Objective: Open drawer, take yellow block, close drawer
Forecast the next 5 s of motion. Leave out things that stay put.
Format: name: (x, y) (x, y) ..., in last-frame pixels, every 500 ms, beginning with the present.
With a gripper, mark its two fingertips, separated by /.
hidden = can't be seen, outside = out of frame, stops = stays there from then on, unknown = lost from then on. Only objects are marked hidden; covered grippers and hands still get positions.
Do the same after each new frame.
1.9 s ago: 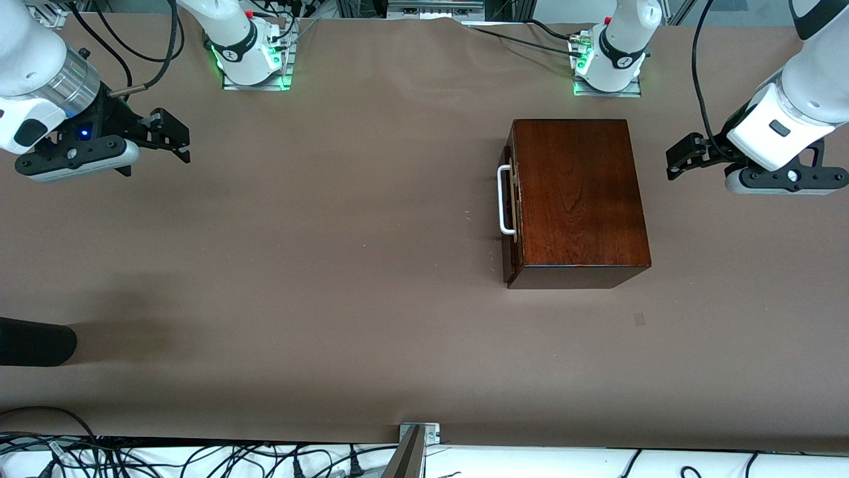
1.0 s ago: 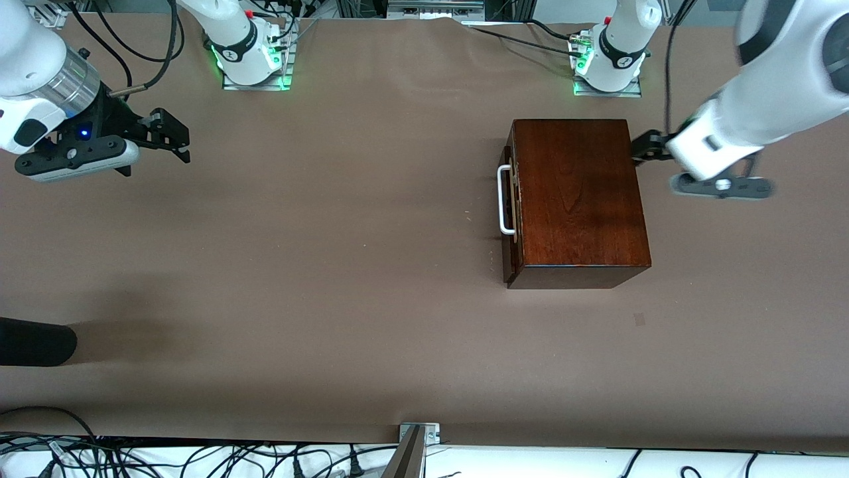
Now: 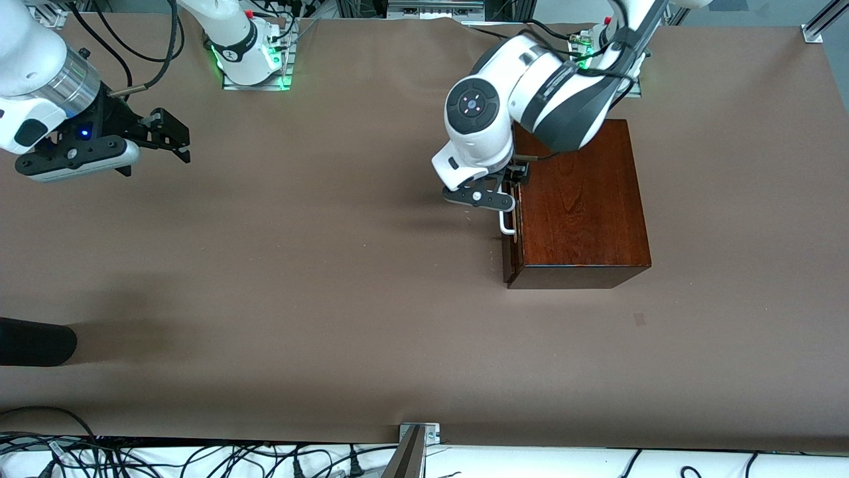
wooden drawer with white handle: (572, 203) (572, 203) (572, 203) (570, 203) (565, 203) (551, 203) (529, 203) (519, 203) (515, 204) (510, 204) (507, 204)
yellow block: hidden hidden hidden hidden hidden (510, 178) (490, 178) (480, 178) (475, 180) (470, 181) (466, 182)
robot's left gripper: (472, 172)/(513, 179) (473, 181)/(510, 186) (472, 186)/(509, 190) (465, 188)/(500, 190) (461, 193)/(496, 193) (446, 196)/(481, 195) (422, 193)/(457, 193) (410, 193)/(446, 193) (400, 196)/(436, 197) (394, 179)/(431, 180) (441, 160)/(486, 155)
robot's right gripper: (131, 171)/(186, 160) (130, 172)/(184, 160) (129, 173)/(183, 161) (125, 174)/(180, 162) (123, 176)/(178, 165) (116, 177)/(171, 167) (112, 178)/(167, 168) (107, 179)/(163, 171) (115, 185)/(170, 176) (131, 205)/(183, 196) (194, 203)/(240, 181)

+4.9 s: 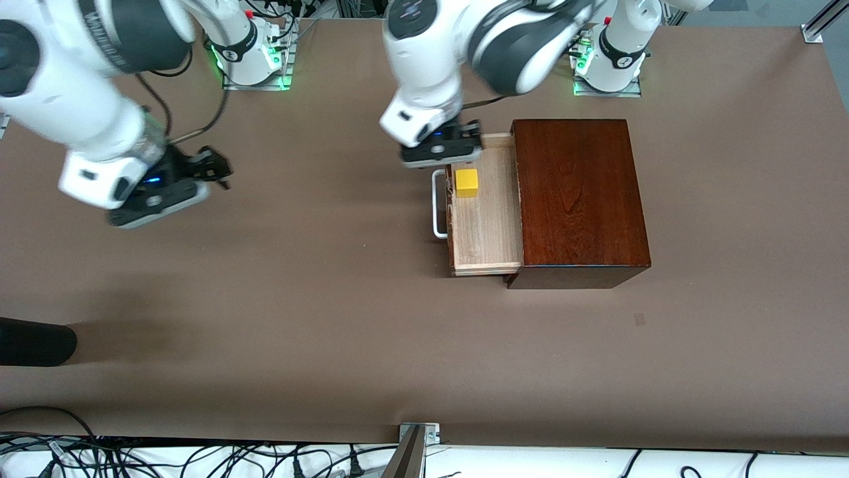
yellow block: (466, 182) (466, 183) (466, 184) (466, 185) (466, 185) (466, 185) (466, 185) (466, 185) (461, 183) (448, 175) (436, 168)
robot's left gripper: (426, 161)/(469, 156) (544, 163)/(596, 165) (652, 180)/(705, 192) (707, 178)/(761, 184) (704, 173)/(758, 180) (707, 164)/(762, 170) stops
robot's right gripper: (176, 205)/(224, 186) (297, 185)/(332, 153) (401, 195)/(417, 157) (446, 202)/(448, 164) (470, 201)/(468, 167) (472, 202)/(469, 168) (472, 202)/(469, 168) (470, 200)/(468, 172) (471, 195)/(469, 176) (470, 187)/(468, 168) (455, 168)/(458, 147)

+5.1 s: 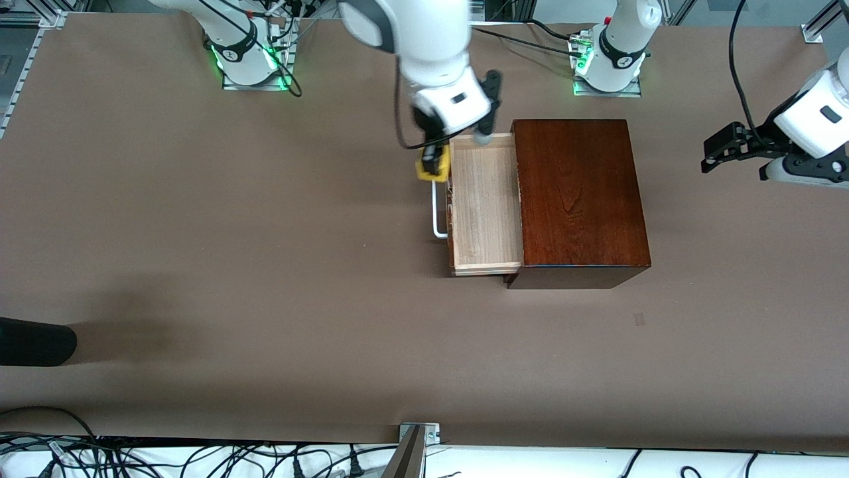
wooden drawer with white handle: (507, 204) (507, 204) (507, 204) (507, 204) (515, 204) (523, 204) (531, 203) (558, 203) (572, 203) stops
yellow block: (432, 166) (368, 185) (303, 203) (238, 222) stops
robot's left gripper: (706, 166)/(760, 172) (601, 160)/(647, 178) (502, 146)/(537, 174) (434, 132)/(444, 174) (418, 175)/(413, 212) (443, 181)/(436, 217) (465, 179)/(459, 216) (497, 180)/(493, 218) (511, 186)/(508, 224) (514, 185)/(511, 224) (494, 163)/(489, 204)
robot's right gripper: (434, 174)/(440, 151) (317, 242)/(336, 220) (246, 235)/(272, 223) (220, 227)/(244, 222) (221, 224)/(243, 223) (228, 227)/(248, 226) (232, 226)/(251, 225) (212, 234)/(247, 233) (158, 209)/(202, 206) (110, 177)/(161, 170) (105, 180)/(158, 173)

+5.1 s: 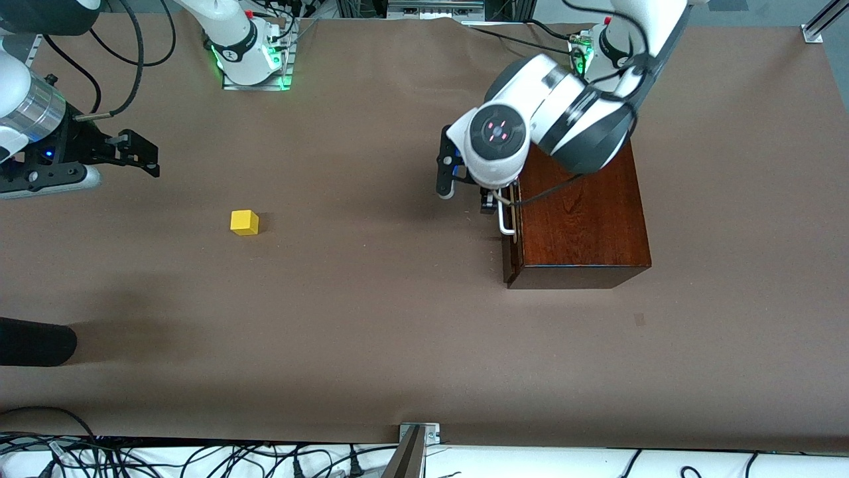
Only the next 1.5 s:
robot's left gripper: (494, 160)/(490, 202) (580, 174)/(596, 221) (683, 181)/(734, 212) (690, 168)/(748, 172)

